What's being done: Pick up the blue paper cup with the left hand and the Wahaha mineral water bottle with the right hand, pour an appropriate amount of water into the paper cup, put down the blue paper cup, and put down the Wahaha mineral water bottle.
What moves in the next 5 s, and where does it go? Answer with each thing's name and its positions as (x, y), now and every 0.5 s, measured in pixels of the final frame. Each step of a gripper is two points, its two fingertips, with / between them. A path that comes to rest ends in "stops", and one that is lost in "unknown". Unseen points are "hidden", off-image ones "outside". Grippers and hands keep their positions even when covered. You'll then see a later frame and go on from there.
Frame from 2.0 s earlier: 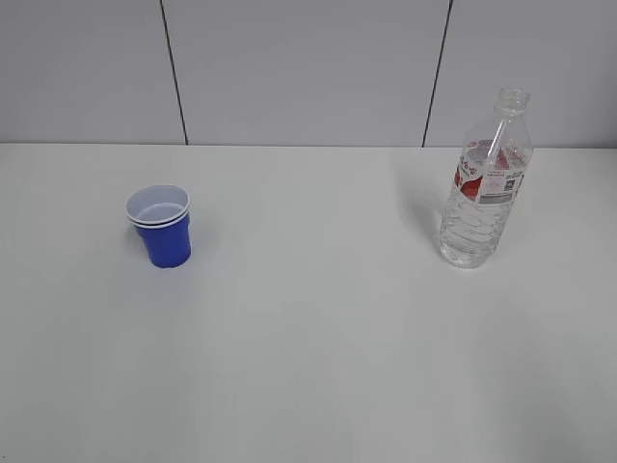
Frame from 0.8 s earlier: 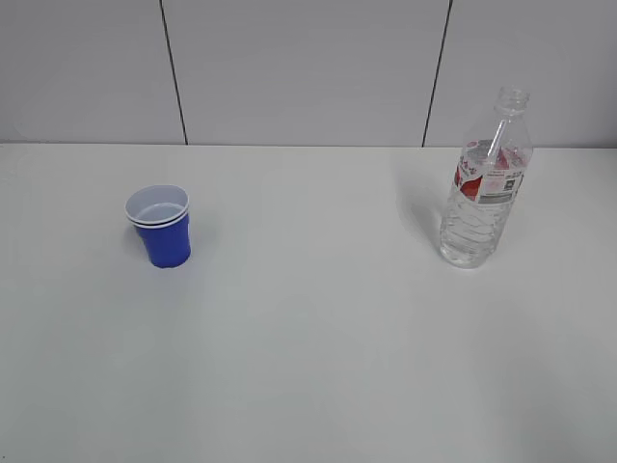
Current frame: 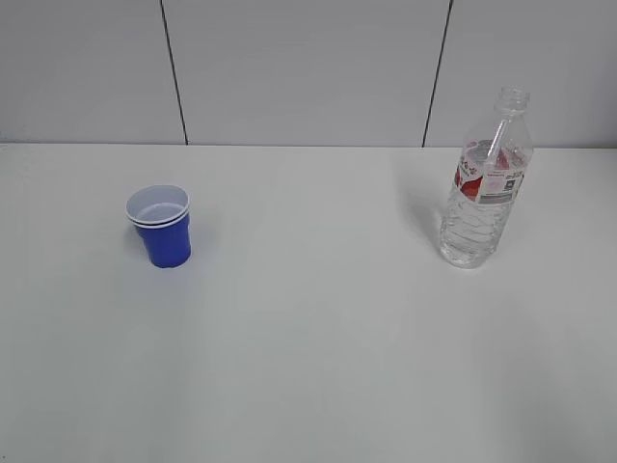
robot's left gripper: outside outside outside outside outside/(1, 95) (55, 209)/(96, 215) (122, 261)/(158, 272) (132, 257)/(169, 267) (120, 253)/(166, 262) (132, 256)/(176, 265) (141, 244)/(183, 253)
robot's right gripper: outside outside outside outside outside outside (593, 127)/outside (579, 139)/outside (554, 131)/(615, 108) stops

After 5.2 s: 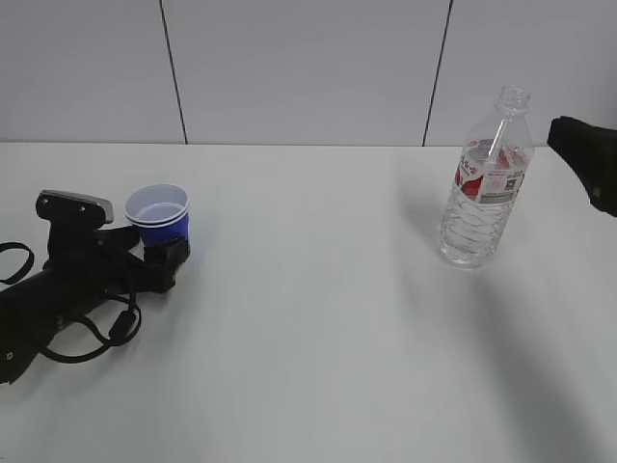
blue paper cup: (162, 226) (163, 222) (164, 219) (164, 218) (164, 218) (166, 217) (171, 219) (143, 205) (126, 203) stops
robot's left gripper: (144, 237)/(185, 246) (151, 224)/(191, 232) (154, 227)/(193, 234) (157, 232)/(194, 240) (160, 222)/(197, 230) (164, 223)/(193, 229) (170, 224)/(199, 233) (150, 210)/(180, 225) (131, 202)/(163, 220) stops
robot's right gripper: (553, 130)/(614, 108) (552, 126)/(614, 103) (552, 124)/(613, 101) (551, 123)/(613, 100) (551, 122)/(613, 99) (551, 121)/(613, 98) (552, 120)/(613, 98) (575, 80)/outside (564, 72)/outside (510, 148)/(560, 144) (523, 185)/(576, 181)

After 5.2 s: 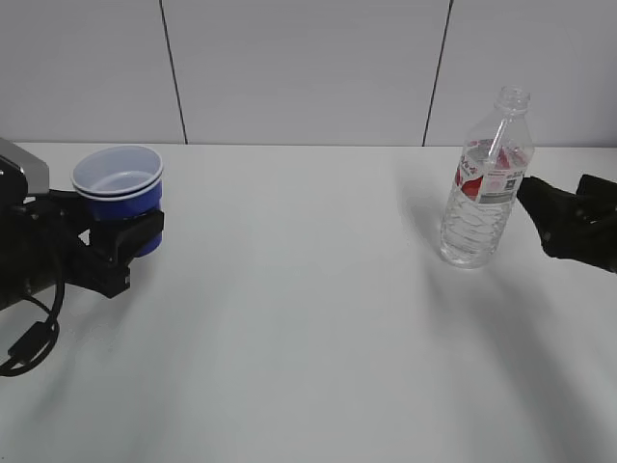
robot's right gripper: (524, 190)/(577, 183) (506, 227)/(558, 215) (501, 237)/(552, 224) (485, 213)/(541, 198) (472, 195)/(524, 183) (459, 197)/(508, 185) (458, 188)/(505, 177) (449, 191)/(493, 181) (446, 192)/(488, 183) (444, 191)/(484, 181) (451, 188)/(477, 184)

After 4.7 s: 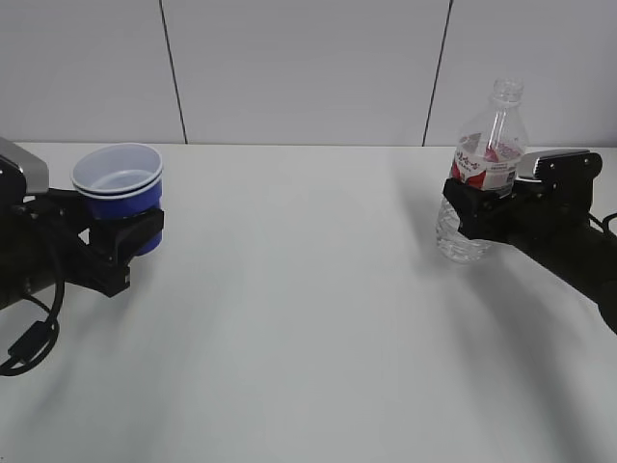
blue paper cup: (122, 200) (128, 205) (186, 234) (282, 218) (324, 201) (350, 199) (360, 211) (364, 220) (359, 200) stops
clear Wahaha water bottle: (483, 174) (482, 174) (489, 129) (479, 75) (464, 64) (460, 66) (451, 79) (448, 92) stops
robot's left gripper: (127, 200)/(159, 217) (128, 199)/(160, 215) (199, 244)/(221, 263) (296, 219)/(314, 242) (329, 202)/(346, 222) (354, 203)/(374, 222) (364, 216)/(382, 239) (367, 223)/(384, 250) (362, 202)/(381, 225) (366, 202)/(384, 227) (368, 204)/(386, 229)
robot's right gripper: (448, 190)/(481, 182) (451, 187)/(475, 184) (453, 145)/(480, 136) (448, 95)/(475, 75) (441, 91)/(464, 60) (442, 93)/(462, 59) (431, 100)/(447, 63) (430, 108)/(443, 71) stops

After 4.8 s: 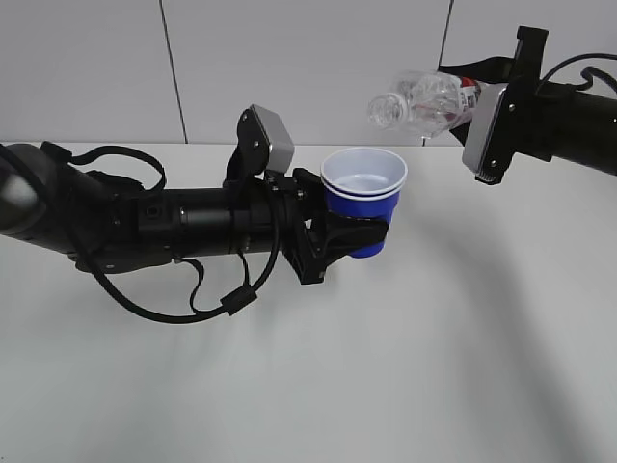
clear Wahaha water bottle: (446, 98) (447, 92) (447, 86) (447, 83) (447, 82) stops
robot's right gripper: (433, 107)/(442, 69) (432, 104)/(440, 67) (434, 93)/(443, 56) (435, 84)/(443, 47) stops

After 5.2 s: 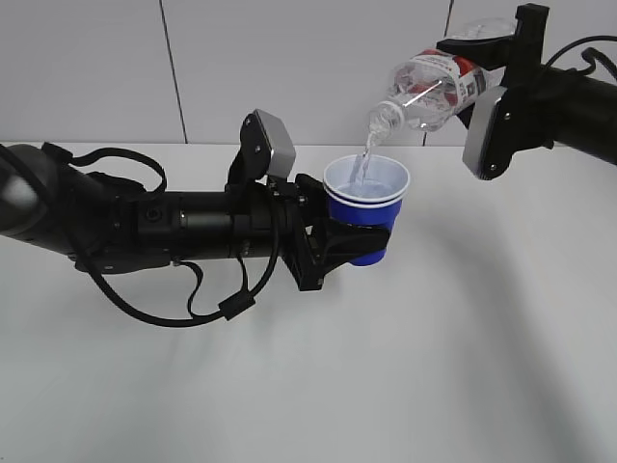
blue paper cup: (365, 209) (365, 204) (358, 197) (283, 162) (236, 151) (210, 146) (184, 138) (158, 130) (138, 114) (129, 136) (135, 184)
clear Wahaha water bottle: (447, 77) (447, 74) (453, 41) (465, 38) (478, 58) (482, 72) (481, 80) (480, 88) (477, 83) (474, 87) (474, 94)
robot's left gripper: (370, 211)/(387, 237) (372, 206)/(389, 231) (361, 197)/(380, 220) (284, 160)/(303, 176) (241, 152)/(261, 166) (213, 131)/(234, 146) (169, 131)/(191, 146) (168, 130)/(190, 145) (147, 115)/(173, 128) (138, 142)/(164, 152) (142, 196)/(168, 207)
robot's right gripper: (436, 81)/(442, 44) (433, 81)/(445, 43) (426, 63)/(450, 30) (434, 52)/(461, 34) (445, 71)/(474, 57) (447, 108)/(475, 96) (446, 106)/(474, 94) (445, 106)/(473, 94) (442, 103)/(470, 90) (439, 106)/(466, 92) (438, 117)/(465, 103)

